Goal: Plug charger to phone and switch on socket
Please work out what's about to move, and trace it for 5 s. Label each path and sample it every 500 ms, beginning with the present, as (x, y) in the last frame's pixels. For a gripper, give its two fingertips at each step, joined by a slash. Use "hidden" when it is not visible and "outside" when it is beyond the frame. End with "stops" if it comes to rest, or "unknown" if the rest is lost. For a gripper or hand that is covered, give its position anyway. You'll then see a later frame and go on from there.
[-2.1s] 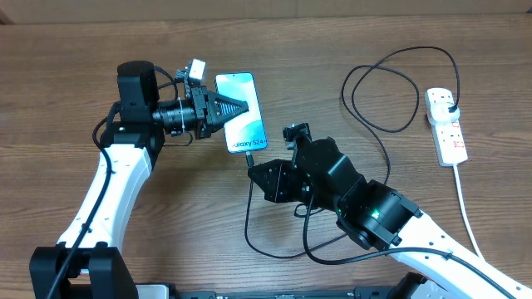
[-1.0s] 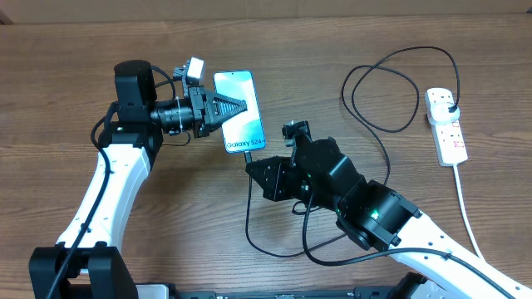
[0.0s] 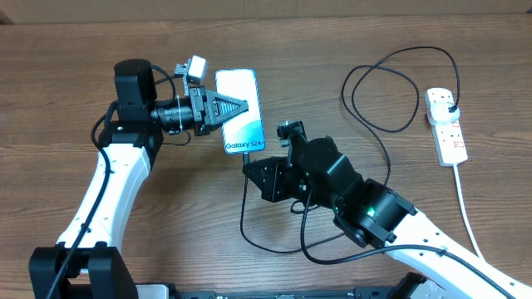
Galaxy smartphone: (240, 110) (241, 111) (241, 112) (252, 123) (255, 135) (255, 151) (255, 167) (277, 190) (303, 203) (318, 205) (318, 205)
black charger cable plug: (246, 159) (246, 160) (245, 161) (251, 174) (252, 185) (252, 198) (253, 212) (267, 235) (286, 248) (298, 251) (298, 251)
robot's left gripper: (247, 108)/(247, 108) (248, 109)/(248, 109) (248, 110)/(248, 109) (260, 122)/(260, 122) (259, 133)/(259, 133) (251, 158)/(252, 158) (259, 165)/(260, 164) (285, 187)/(285, 187) (317, 202)/(317, 202) (326, 203)/(326, 203) (326, 203)/(326, 203)
robot's right gripper: (248, 166)/(248, 166) (247, 168)/(247, 168) (244, 167)/(249, 166) (259, 156)/(292, 157) (332, 124)/(360, 141) (376, 135)/(404, 161) stops

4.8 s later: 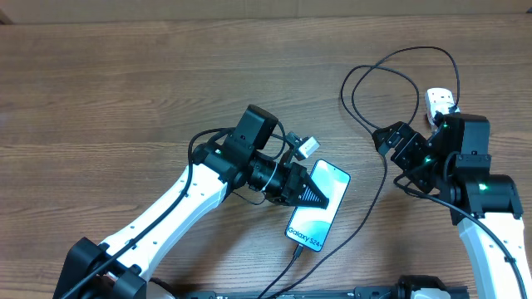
Galaxy smartphone: (318, 205) (318, 205) (313, 204) (285, 204) (265, 201) (256, 196) (253, 197) (253, 195) (249, 190) (247, 185) (250, 179)
black charger cable plug: (298, 251) (298, 251) (297, 248) (281, 247) (268, 242) (261, 235) (259, 236) (258, 233) (253, 229) (250, 222) (252, 216)
robot's left gripper: (326, 203)/(326, 203) (326, 203)/(326, 203) (321, 202)/(321, 202) (285, 204)/(285, 203) (266, 198)/(267, 198) (257, 192)/(257, 192) (254, 201)/(254, 201) (255, 199)/(255, 199) (249, 194)/(250, 193) (250, 183)/(250, 183) (253, 176)/(253, 176)

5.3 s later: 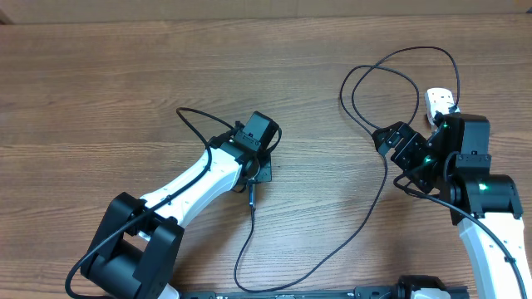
Galaxy smartphone: (252, 175) (253, 172) (249, 165) (247, 158) (248, 163) (248, 164) (248, 164) (248, 164) (248, 164) (248, 165) (250, 168)
black charger cable plug: (253, 212) (253, 208) (248, 202) (246, 195) (246, 199) stops
robot's left gripper: (253, 172)/(254, 172) (257, 164)/(257, 164) (248, 157)/(248, 157) (250, 156)/(250, 156) (250, 164)/(250, 164) stops

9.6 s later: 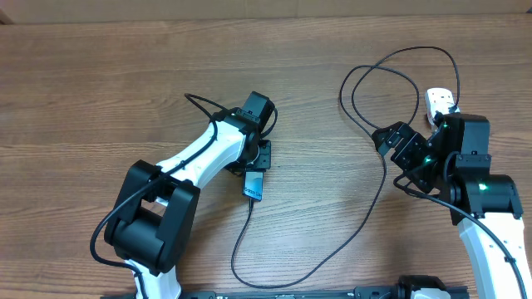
robot's left gripper: (249, 166)/(260, 166) (250, 166)/(261, 166) (249, 166)/(261, 166) (249, 167)/(260, 166) (249, 168)/(260, 168) (248, 169)/(261, 169) (243, 172)/(262, 172) stops

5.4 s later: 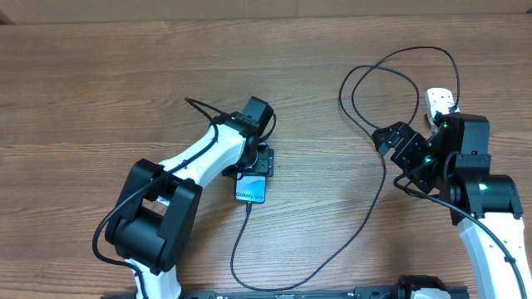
Galaxy smartphone: (253, 173) (253, 173) (253, 173) (252, 172) (254, 173) (250, 164) (247, 161) stops
black charger cable plug: (249, 208) (249, 208) (249, 208) (247, 208) (248, 208) (245, 199) stops
robot's left gripper: (239, 171)/(266, 171) (238, 171)/(267, 171) (237, 171)/(268, 171) (232, 167)/(269, 168) (239, 172)/(270, 174) (236, 162)/(265, 164) (232, 160)/(263, 161) (225, 156)/(263, 157) (206, 126)/(245, 119) (168, 132)/(205, 118) (168, 132)/(205, 118)

